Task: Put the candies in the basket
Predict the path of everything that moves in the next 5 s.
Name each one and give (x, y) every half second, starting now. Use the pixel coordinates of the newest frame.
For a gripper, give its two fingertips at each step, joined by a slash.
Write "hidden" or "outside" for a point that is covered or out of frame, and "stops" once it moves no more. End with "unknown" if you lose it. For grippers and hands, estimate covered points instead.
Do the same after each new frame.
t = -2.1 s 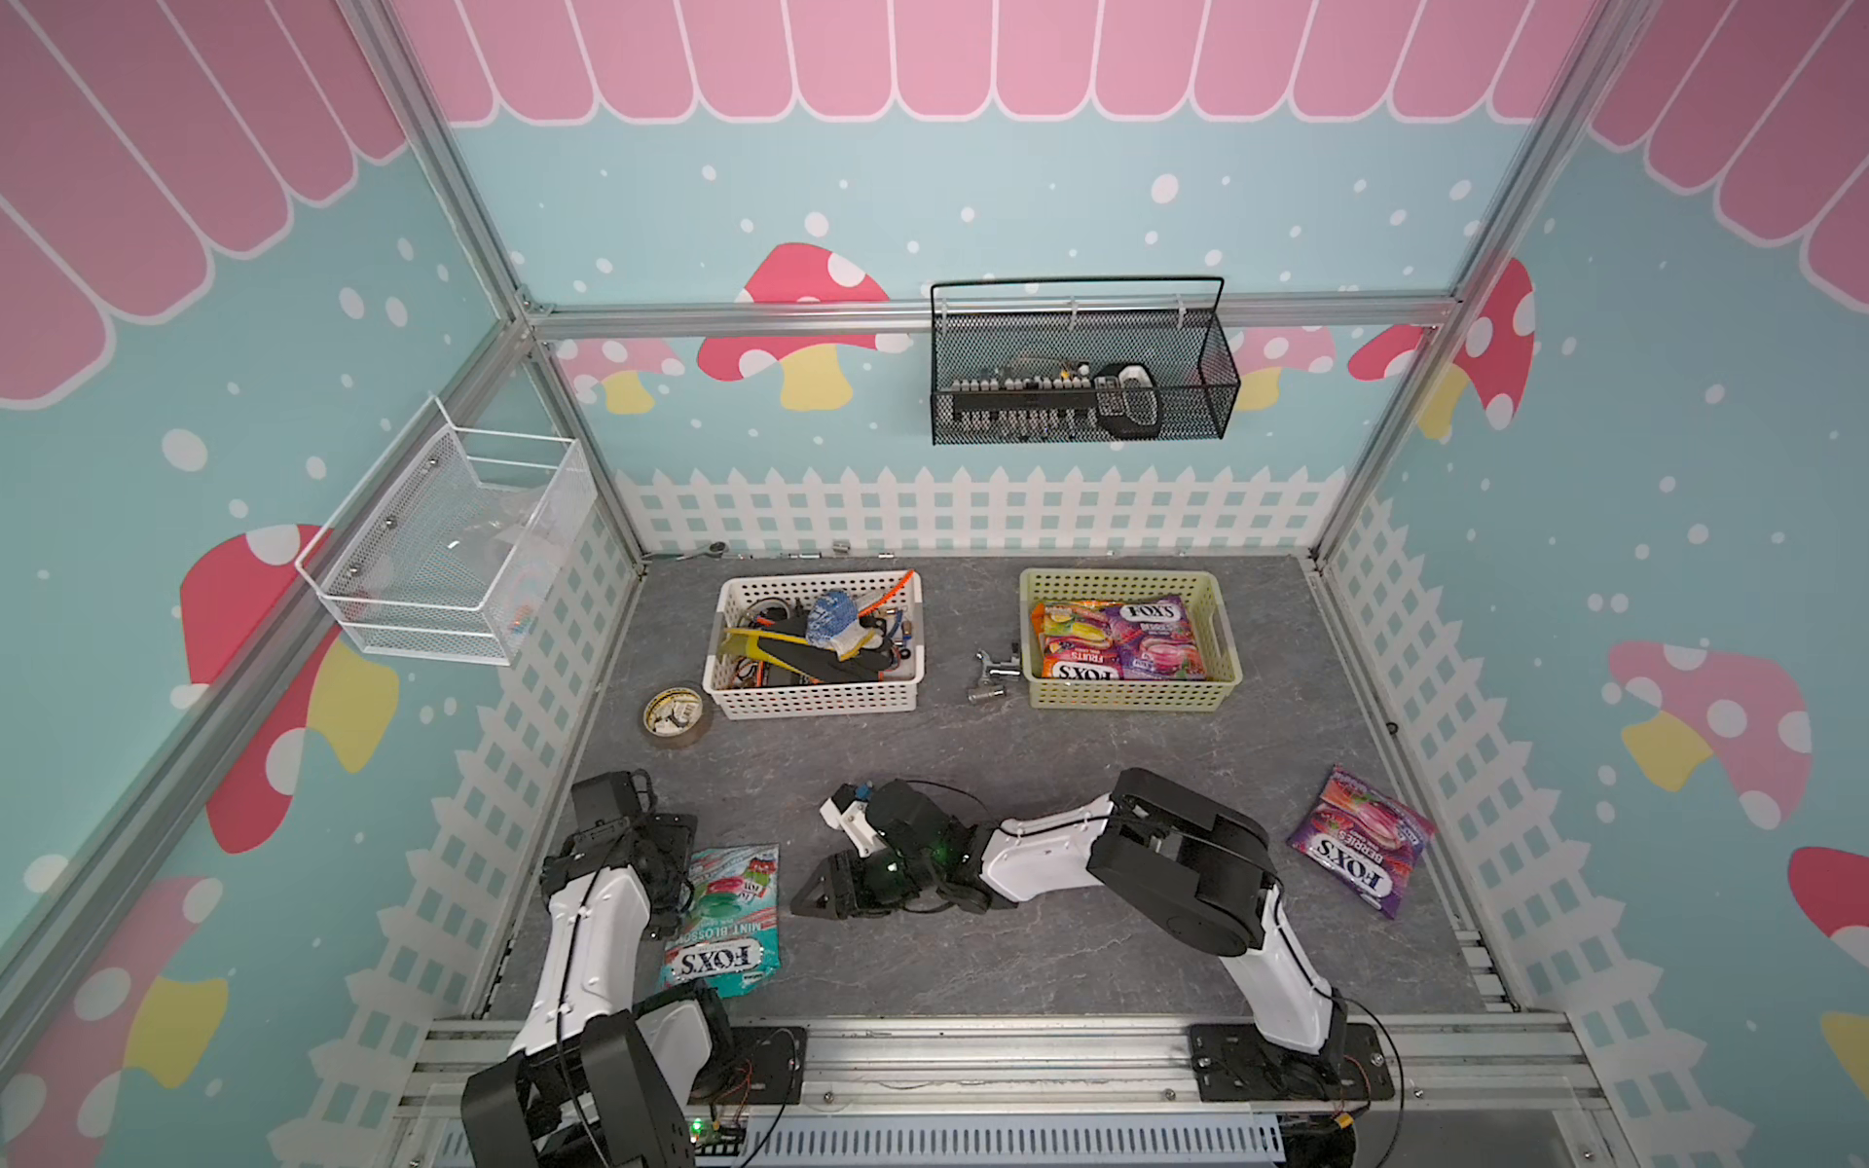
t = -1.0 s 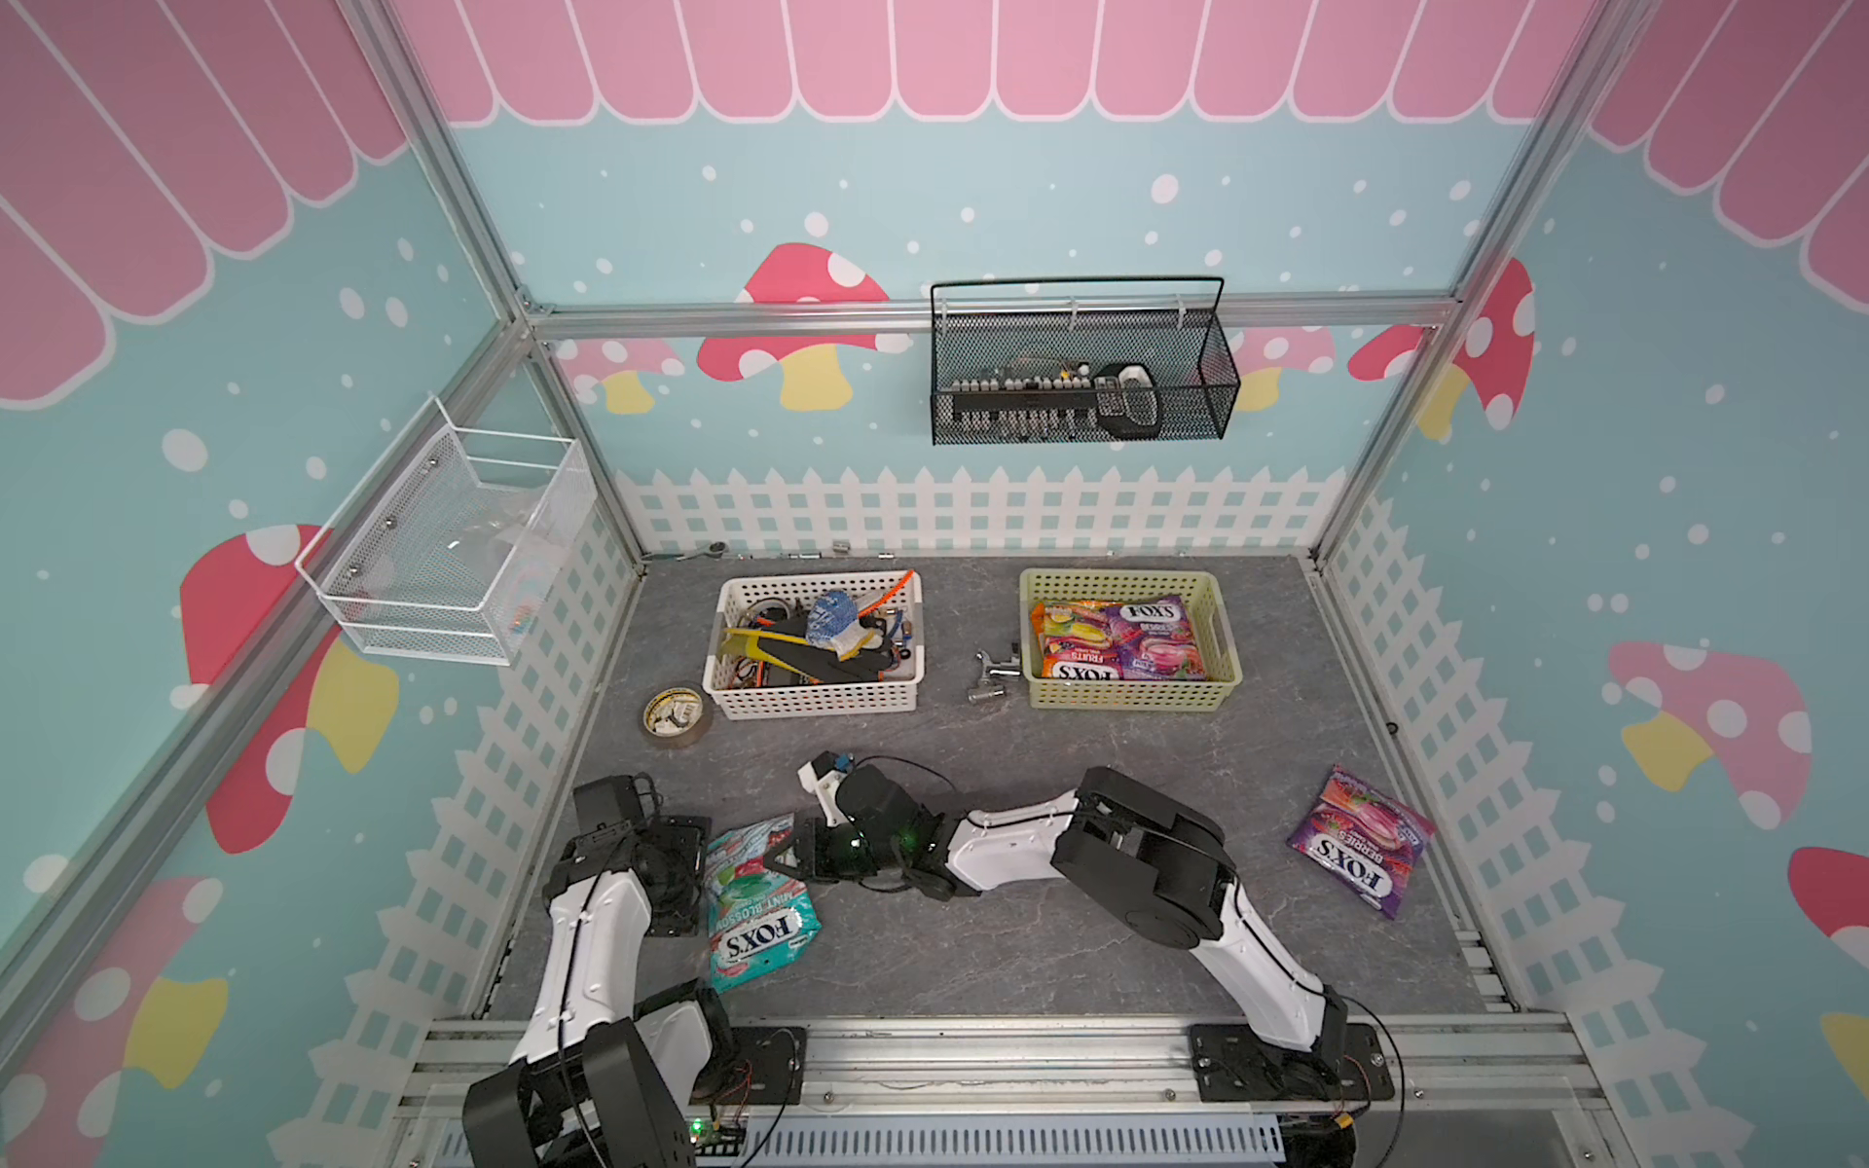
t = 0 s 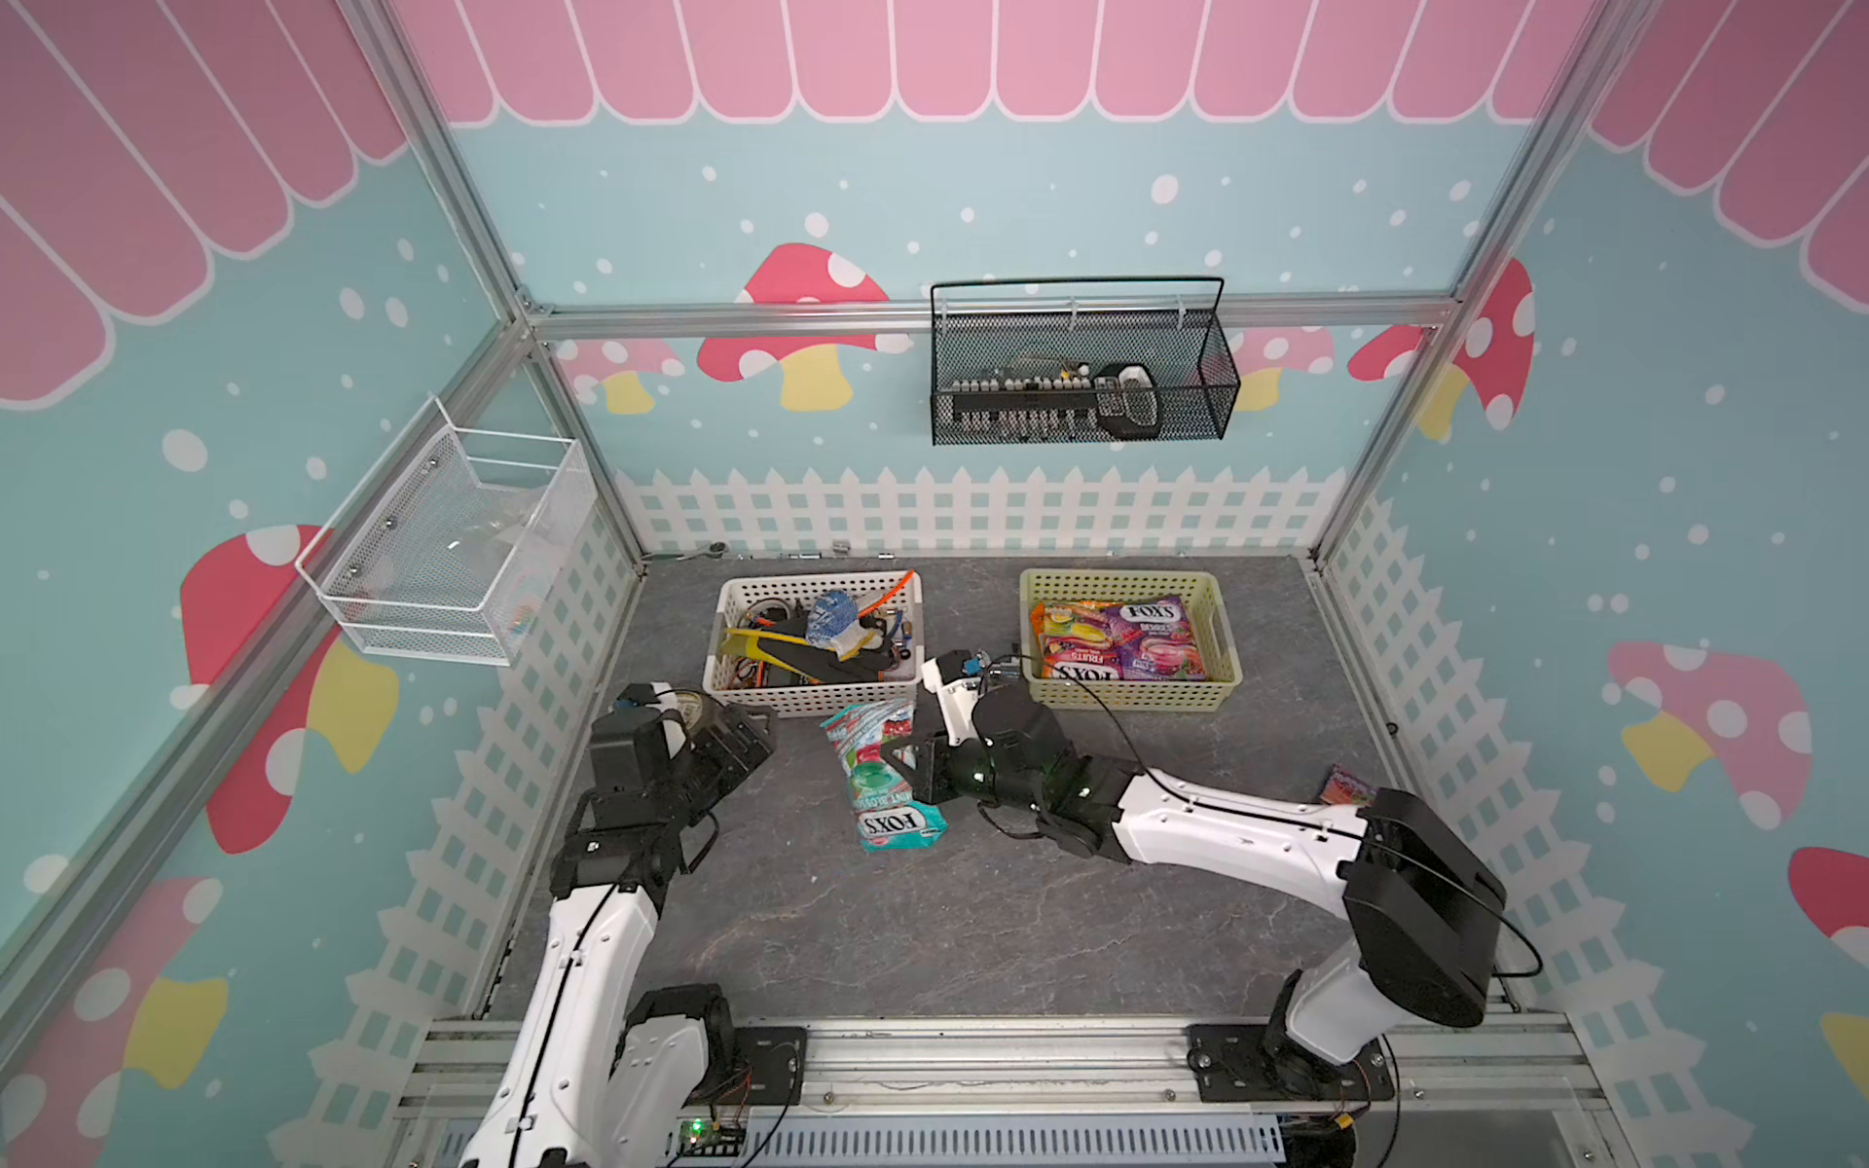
teal Fox's candy bag: (885, 774) (1043, 654) (1071, 610) (1070, 620) stops
robot's left gripper: (722, 760)/(771, 712) (855, 720)/(904, 738) (859, 714)/(907, 741) (850, 709)/(899, 735) (845, 707)/(894, 730) (844, 707)/(893, 730) (842, 707)/(892, 730) (804, 693)/(863, 715) (831, 710)/(881, 730) (830, 714)/(881, 734) (846, 723)/(896, 739)
robot's right gripper: (884, 747)/(890, 746) (1039, 634)/(1045, 634) (1074, 569)/(1079, 569) (1075, 595)/(1086, 599) (1088, 600)/(1110, 608) (1109, 604)/(1131, 612) (1113, 617)/(1134, 625) (1176, 617)/(1225, 636) (1232, 766)/(1301, 807) (1303, 837)/(1345, 879) (1366, 819)/(1410, 879)

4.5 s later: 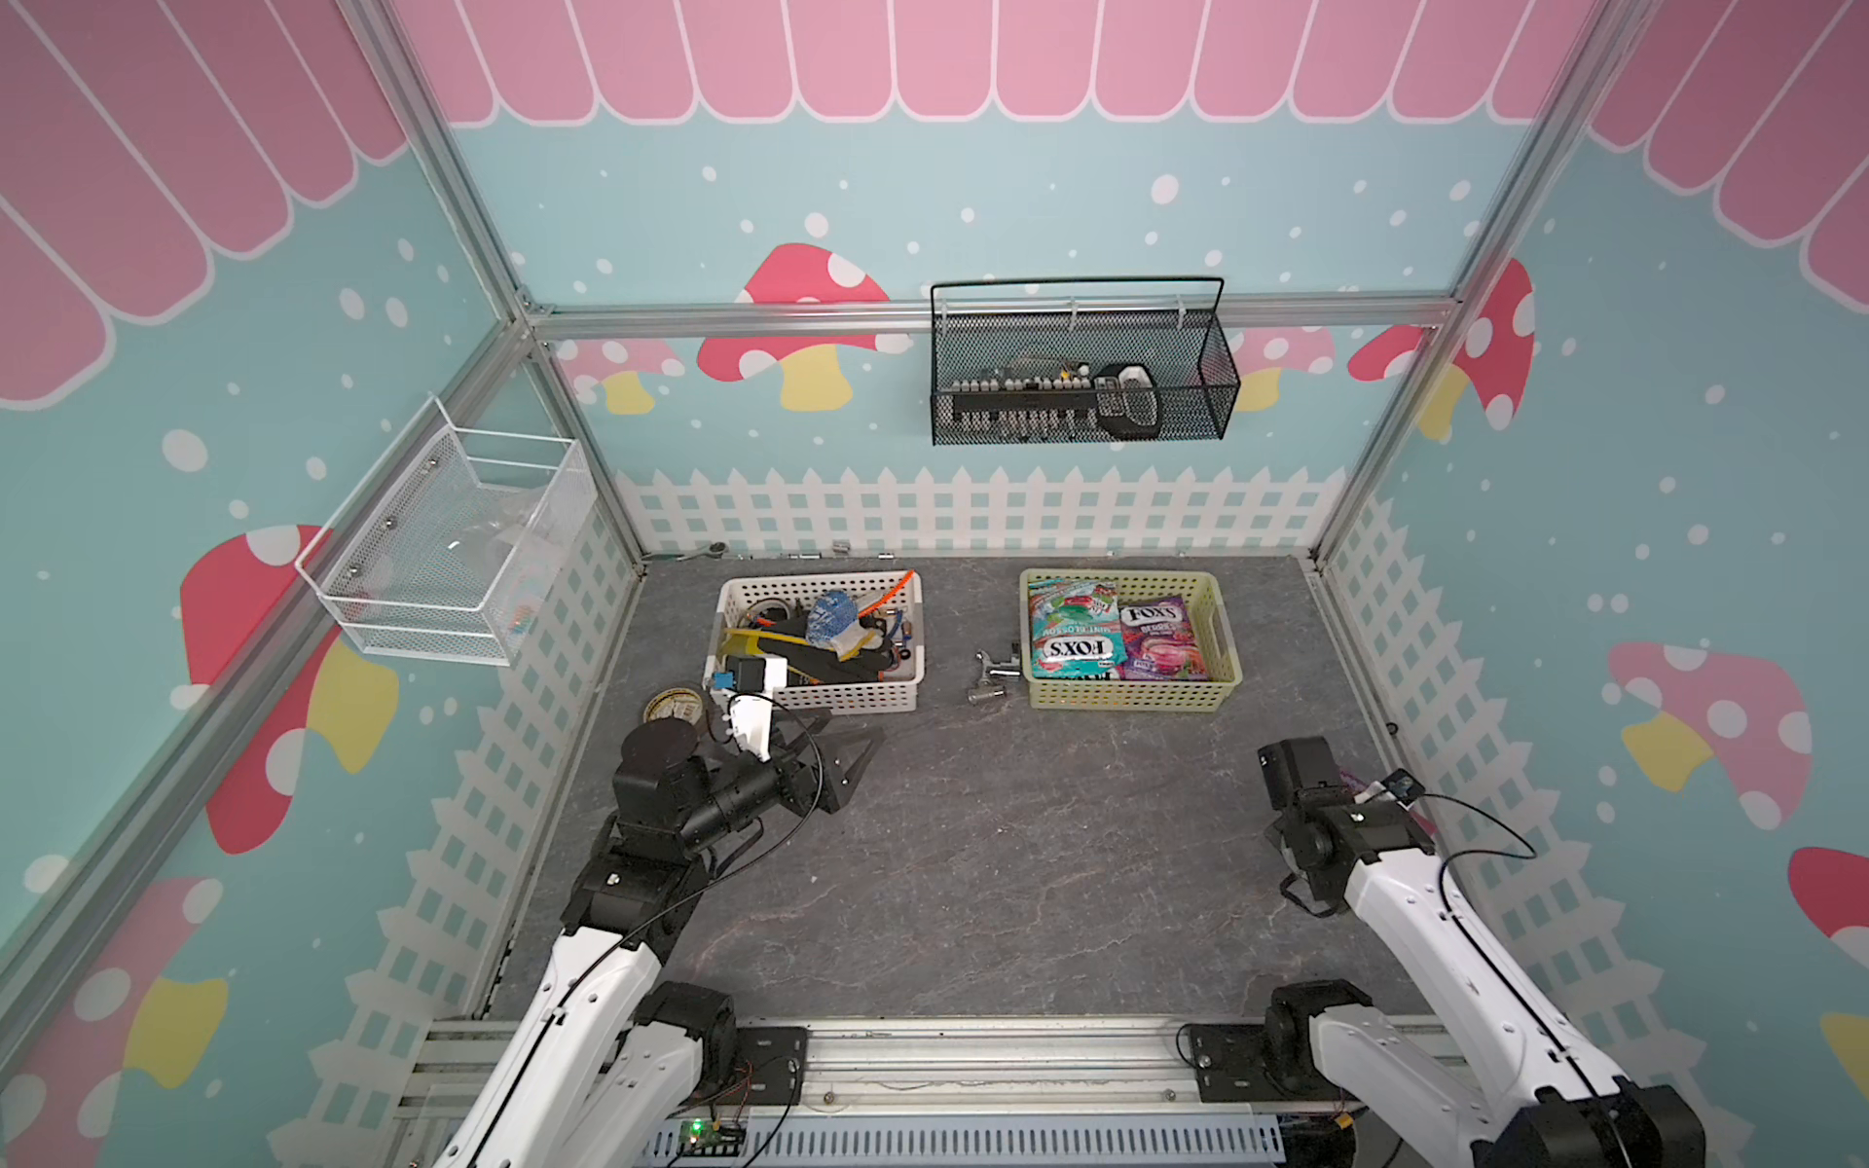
purple Fox's candy bag: (1361, 841) (1361, 841) (1358, 841) (1336, 833) (1216, 814) (1193, 814) (1186, 815) (1175, 815) (1169, 813) (1174, 806) (1179, 761)
robot's left gripper: (829, 714)/(880, 734) (847, 723)/(896, 740) (839, 718)/(890, 736) (844, 722)/(893, 737) (912, 755)/(945, 768) (1034, 799)/(1051, 807) (1147, 788)/(1156, 793) (1162, 819)/(1165, 820) (1143, 825)/(1146, 827) (1138, 823)/(1143, 825) (1134, 802)/(1144, 806)
robot's right gripper: (1309, 835)/(1351, 878) (1370, 816)/(1417, 880) (1380, 783)/(1433, 850) (1341, 781)/(1394, 836) (1199, 765)/(1248, 806) (1241, 761)/(1292, 799) (1217, 783)/(1256, 811) (1186, 794)/(1216, 816) (1181, 809)/(1202, 823) (1192, 805)/(1196, 808) (1203, 761)/(1206, 763)

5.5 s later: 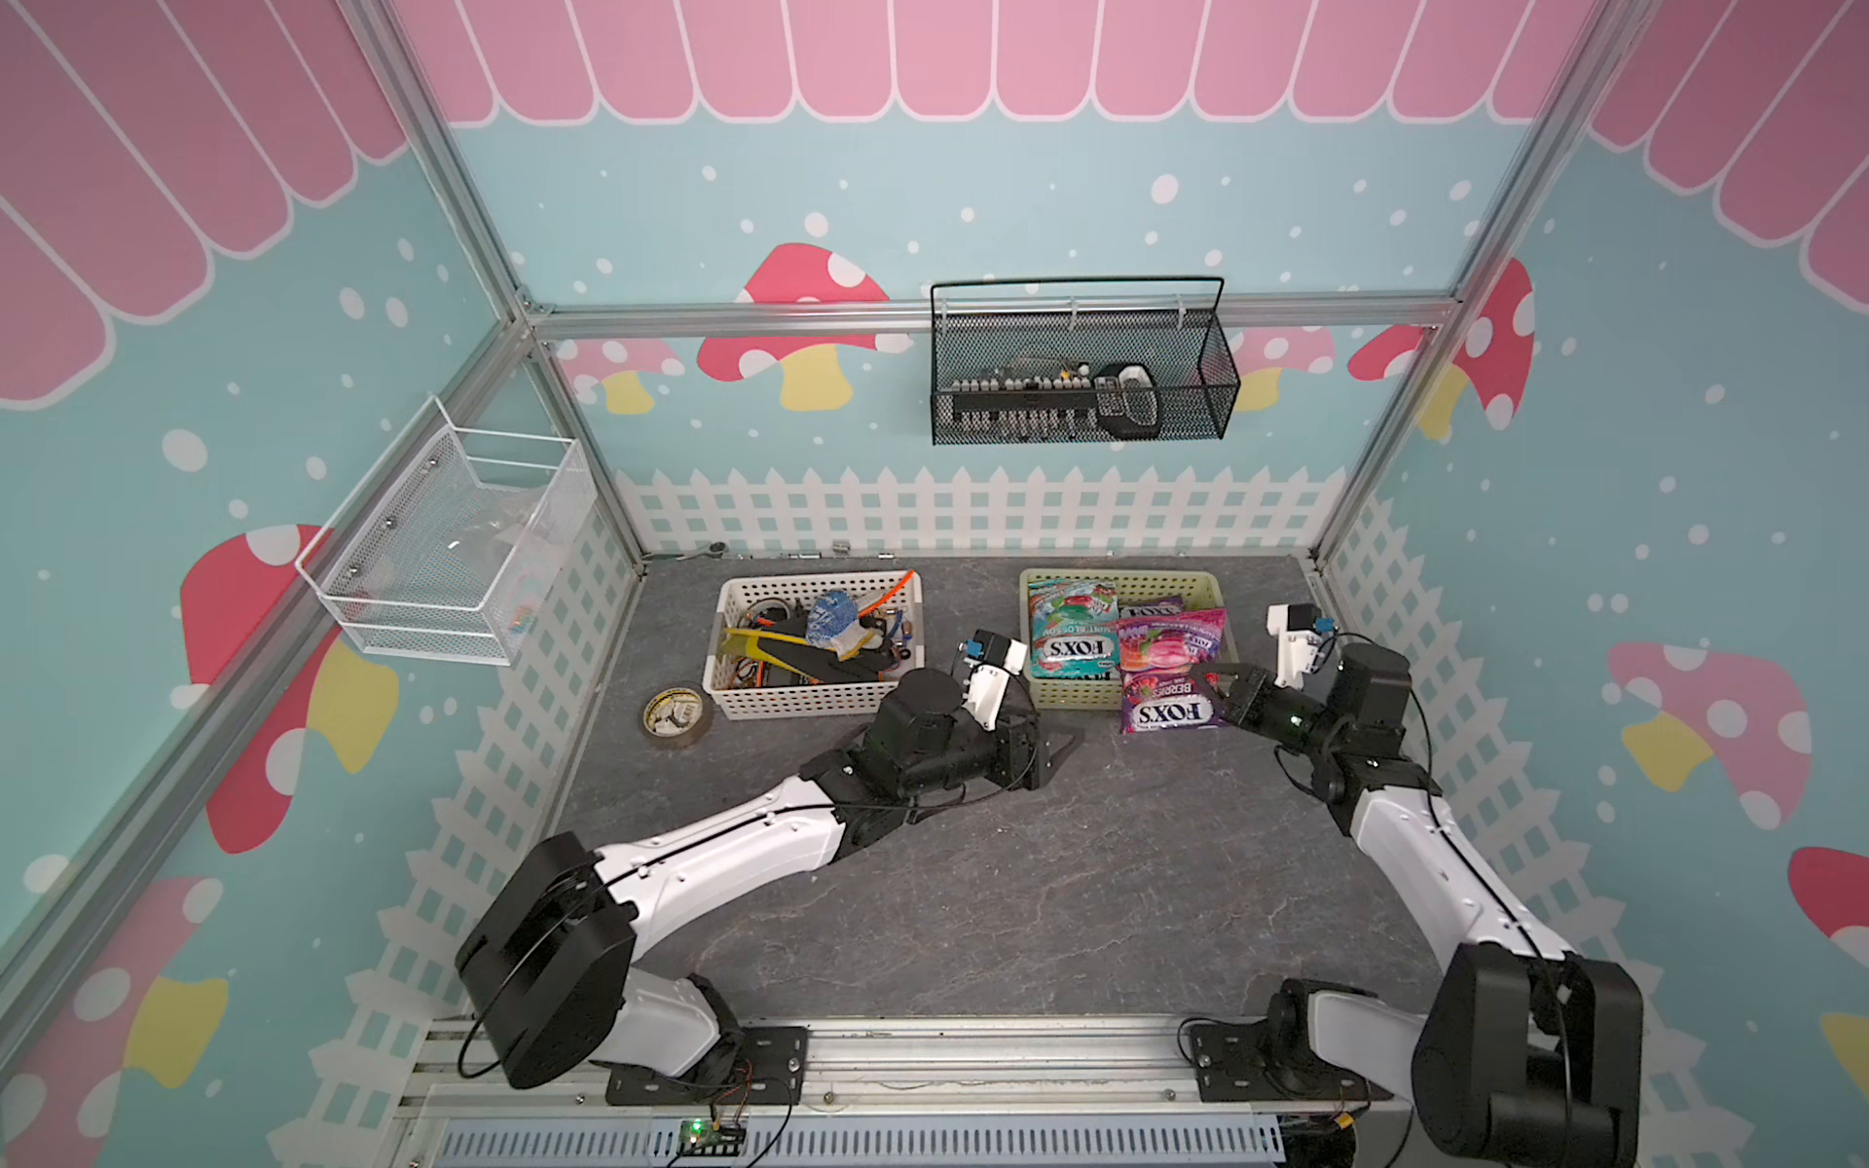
purple Fox's candy bag: (1171, 672) (1162, 625) stops
robot's left gripper: (1041, 719)/(1084, 736) (931, 697)/(1001, 727) (907, 700)/(981, 728) (903, 699)/(978, 724) (895, 671)/(974, 698) (792, 675)/(870, 678) (762, 716)/(839, 713) (772, 695)/(849, 700) (742, 685)/(818, 690) stops
robot's right gripper: (1194, 668)/(1198, 670) (1180, 613)/(1183, 615) (1165, 611)/(1178, 619) (1197, 597)/(1223, 607) (1188, 663)/(1250, 674) (1227, 730)/(1304, 737) (1242, 753)/(1323, 760) (1210, 715)/(1287, 711) (1208, 711)/(1284, 706) (1219, 703)/(1297, 704) (1221, 701)/(1299, 705)

